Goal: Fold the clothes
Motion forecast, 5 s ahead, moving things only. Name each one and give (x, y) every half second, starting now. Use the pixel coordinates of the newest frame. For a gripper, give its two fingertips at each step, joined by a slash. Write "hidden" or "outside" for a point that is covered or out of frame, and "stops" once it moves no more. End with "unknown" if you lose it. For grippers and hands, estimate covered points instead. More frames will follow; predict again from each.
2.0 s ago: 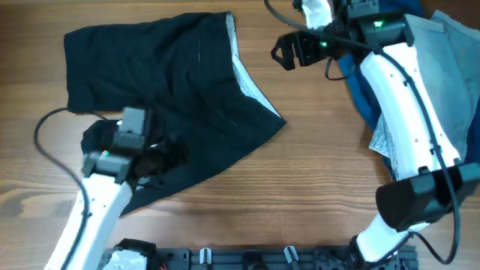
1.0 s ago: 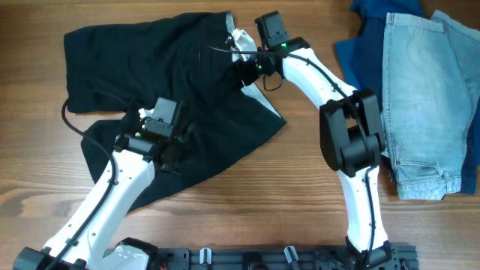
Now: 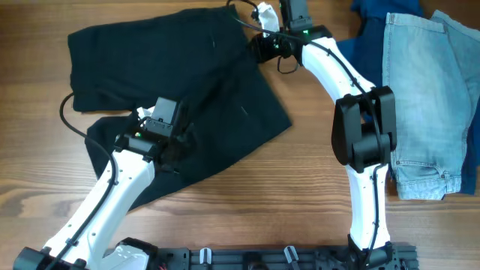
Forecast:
black shorts: (175, 102) (176, 101) (188, 104) (206, 109) (212, 110) (215, 111) (215, 111) (235, 88) (246, 84) (253, 83) (235, 90)
robot's left gripper: (158, 156)/(193, 142) (157, 158)/(192, 143) (147, 152)/(181, 134) (147, 152)/(181, 134) (148, 149)/(181, 132) (149, 147)/(182, 129) (148, 149)/(181, 131) (150, 146)/(183, 128) (162, 147)/(194, 133) (178, 136)/(178, 136) (108, 137)/(140, 127)
robot's right gripper: (247, 47)/(247, 47) (266, 76)/(296, 70) (275, 120)/(291, 120) (317, 120)/(318, 120) (320, 85)/(341, 87) (266, 36)/(287, 28) (271, 40)/(277, 38) (296, 12)/(296, 12) (309, 10)/(339, 10) (318, 10)/(352, 9) (318, 23)/(353, 23)

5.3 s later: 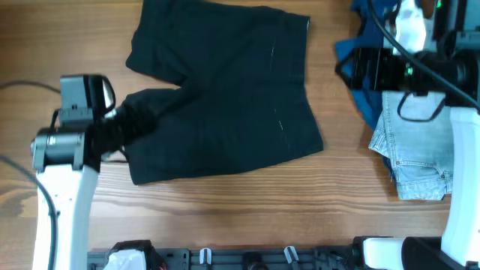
black shorts: (224, 94) (224, 94) (224, 94) (224, 94) (225, 98) (231, 106) (234, 100) (234, 89) (231, 88) (230, 86) (228, 82)
robot's left gripper: (116, 132)/(151, 112) (134, 182)/(164, 159) (136, 182)/(166, 161) (143, 181)/(163, 168) (153, 177)/(154, 177) (134, 160)/(135, 160) (149, 83)/(149, 83) (164, 43)/(165, 43) (171, 47)/(172, 47) (172, 52)/(172, 52) (168, 12)/(168, 12)
robot's right gripper: (337, 65)/(377, 67) (299, 136)/(332, 139) (298, 140)/(326, 145) (295, 143)/(319, 146) (309, 148)/(310, 148) (338, 169)/(338, 169) (329, 115)/(329, 115) (338, 77)/(339, 77) (307, 91)/(314, 93) (308, 93)/(308, 93) (332, 64)/(332, 65)

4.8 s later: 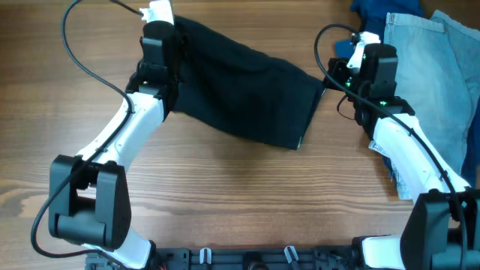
black shorts: (229, 84) (227, 79) (227, 79) (229, 77) (234, 74) (239, 70) (240, 67) (236, 72) (226, 88) (219, 96) (219, 97)
robot's left gripper: (171, 26)/(171, 26) (156, 36)/(191, 34) (157, 41)/(193, 40) (158, 64)/(193, 63) (158, 67)/(192, 66) (158, 67)/(192, 67) (143, 62)/(177, 59) (159, 72)/(170, 72) (152, 123)/(153, 123) (136, 124)/(158, 116) (156, 102)/(156, 102)
robot's right gripper: (331, 62)/(331, 62) (327, 68)/(334, 69) (286, 100)/(292, 101) (291, 88)/(306, 92) (294, 93)/(298, 94) (318, 63)/(319, 63) (314, 63)/(344, 72) (301, 69)/(331, 76) (303, 93)/(332, 102) (297, 75)/(326, 76) (296, 74)/(322, 75)

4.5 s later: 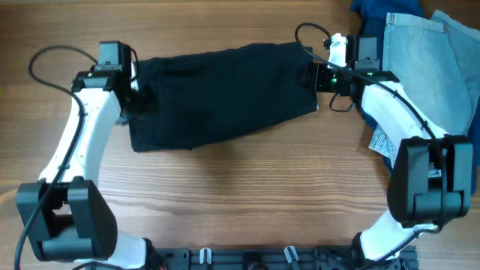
black shorts: (219, 97) (219, 97) (224, 99) (236, 106) (237, 107) (235, 107) (232, 108) (233, 111) stops
robot's left gripper: (137, 115)/(156, 108) (155, 102)/(155, 102) (151, 105)/(151, 105) (164, 110)/(164, 110) (169, 110)/(169, 110) (173, 109)/(173, 109) (176, 109)/(176, 109) (177, 109)/(177, 109) (177, 108)/(177, 108) (177, 109)/(177, 109) (189, 110)/(189, 110)
robot's right gripper: (297, 75)/(325, 76) (295, 76)/(321, 77) (282, 83)/(290, 83) (325, 85)/(325, 85) (324, 88)/(324, 88) (246, 87)/(247, 87) (316, 79)/(317, 79) (314, 100)/(339, 108) (301, 94)/(307, 99) (326, 102)/(326, 102) (303, 94)/(303, 94)

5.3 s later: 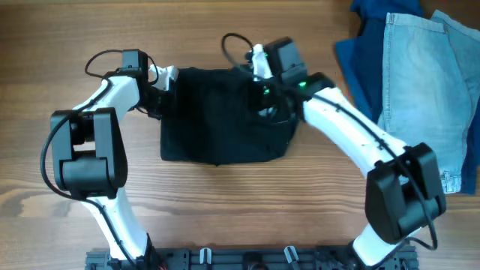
black shorts: (226, 115) (213, 115) (212, 116) (212, 116) (201, 118) (189, 121) (187, 119) (171, 109) (129, 98) (99, 90) (99, 90)
robot's left gripper: (189, 109)/(189, 109) (189, 109)/(189, 109) (175, 111)/(175, 111) (117, 84)/(120, 82) (118, 84)/(118, 84) (163, 97)/(163, 97) (220, 149)/(232, 159) (219, 134)/(224, 139) (148, 64)/(149, 64) (114, 45)/(153, 48) (43, 79)/(79, 63)
robot's right gripper: (235, 95)/(235, 95) (184, 99)/(186, 99) (188, 100)/(213, 89) (198, 102)/(202, 100) (150, 133)/(175, 118) (237, 83)/(266, 78) (270, 69)/(298, 68) (276, 60)/(304, 60) stops

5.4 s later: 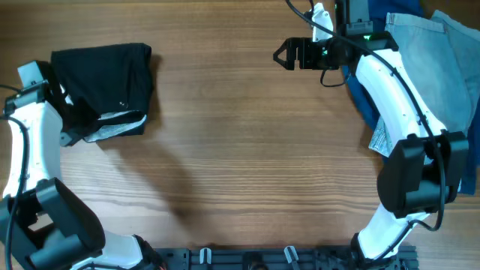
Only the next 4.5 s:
black shorts: (99, 91) (99, 91) (101, 83) (101, 81) (98, 79) (95, 77) stops
robot's left gripper: (90, 129)/(91, 128) (97, 130)/(97, 130) (97, 106)/(97, 106) (137, 101)/(138, 101) (141, 89)/(142, 89) (130, 92)/(136, 90) (107, 83)/(146, 72) (106, 137)/(147, 127) (125, 125)/(163, 129) (123, 146)/(157, 141)
robot's right gripper: (275, 57)/(303, 56) (275, 57)/(303, 57) (275, 57)/(303, 57) (275, 58)/(304, 58) (275, 58)/(304, 58) (275, 57)/(303, 57) (316, 35)/(357, 33) (338, 40)/(386, 37) (330, 40)/(375, 38) (328, 40)/(373, 39)

